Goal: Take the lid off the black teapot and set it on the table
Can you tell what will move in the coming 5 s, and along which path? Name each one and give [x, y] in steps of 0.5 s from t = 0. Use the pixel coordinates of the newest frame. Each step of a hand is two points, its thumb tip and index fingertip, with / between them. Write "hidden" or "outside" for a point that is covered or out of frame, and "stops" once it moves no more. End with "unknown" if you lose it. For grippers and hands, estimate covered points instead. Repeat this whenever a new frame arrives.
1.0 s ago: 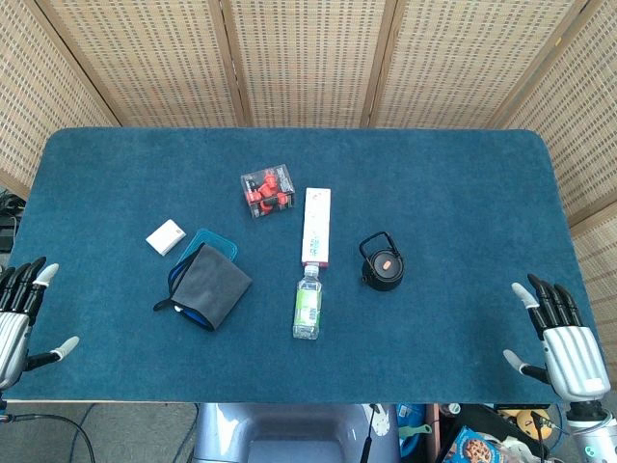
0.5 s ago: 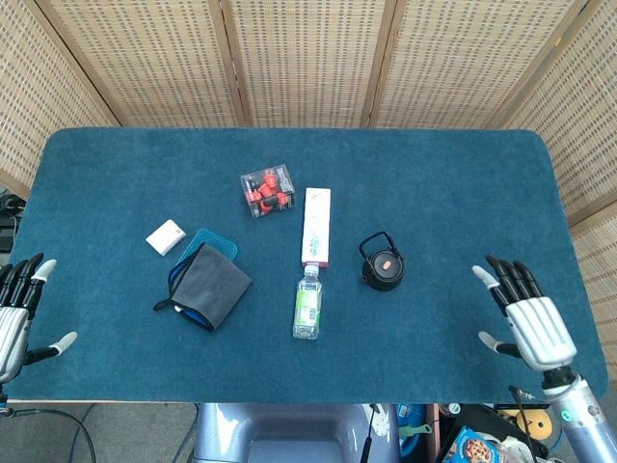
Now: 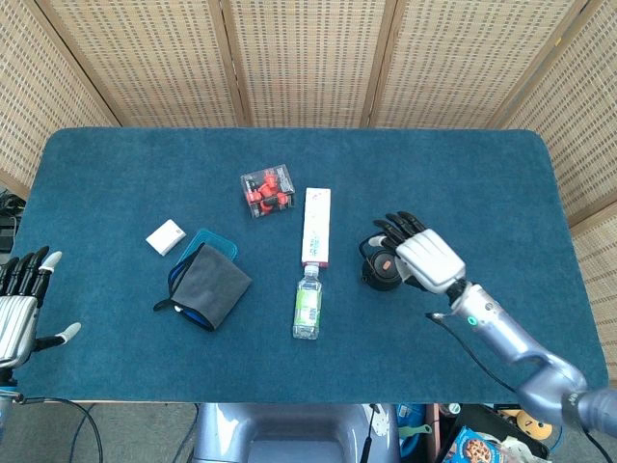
black teapot: [383, 266] [383, 266] [384, 268] [392, 273] stops
black teapot lid with orange knob: [386, 264] hidden hidden [397, 272] [399, 273] [399, 273] [399, 273] [399, 273] [400, 271] [401, 268] [408, 289]
left robot hand: [79, 325]/[60, 253] [80, 323]/[62, 252] [81, 325]/[64, 253] [82, 325]/[64, 253] [83, 325]/[67, 253] [84, 325]/[69, 253] [85, 325]/[69, 253] [86, 325]/[71, 254] stops
right robot hand: [393, 271]/[370, 242] [364, 257]/[345, 234] [371, 258]/[358, 239] [391, 255]/[376, 228] [400, 255]/[384, 226] [398, 267]/[389, 245] [395, 271]/[390, 259] [399, 275]/[395, 265] [401, 275]/[395, 266] [400, 271]/[396, 262] [409, 292]/[404, 284]

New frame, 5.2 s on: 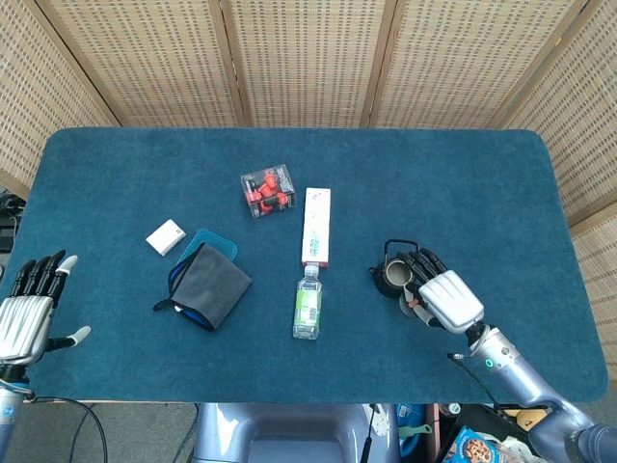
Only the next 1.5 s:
right robot hand: [415, 307]/[409, 299] [419, 322]/[404, 303] [440, 327]/[417, 281] [463, 325]/[446, 267]

